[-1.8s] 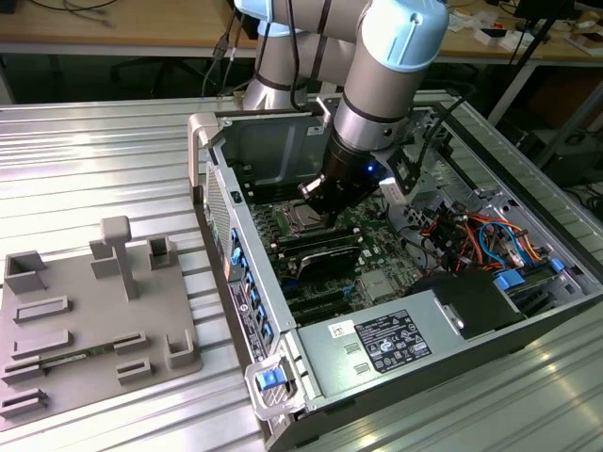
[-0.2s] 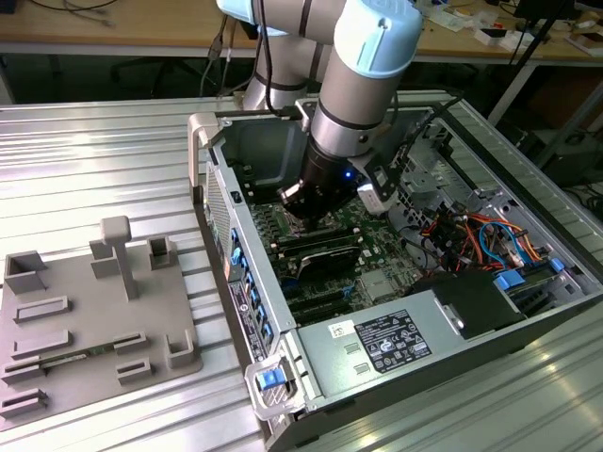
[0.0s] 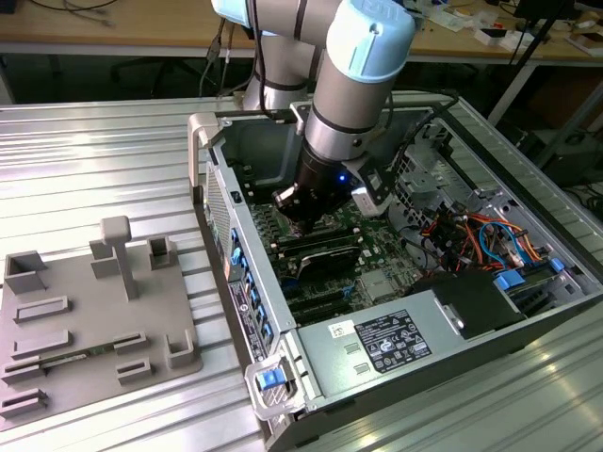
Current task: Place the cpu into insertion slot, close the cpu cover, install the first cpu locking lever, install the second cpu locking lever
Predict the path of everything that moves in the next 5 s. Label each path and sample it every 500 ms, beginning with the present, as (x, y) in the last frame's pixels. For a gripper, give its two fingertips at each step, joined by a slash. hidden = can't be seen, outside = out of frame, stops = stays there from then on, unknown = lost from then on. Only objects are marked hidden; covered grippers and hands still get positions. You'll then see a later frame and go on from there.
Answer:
gripper: (309, 225)/(309, 225) (306, 226)/(306, 226) (305, 226)/(304, 226) (304, 227)/(304, 227) (302, 228)/(302, 228) (301, 229)/(300, 229) stops

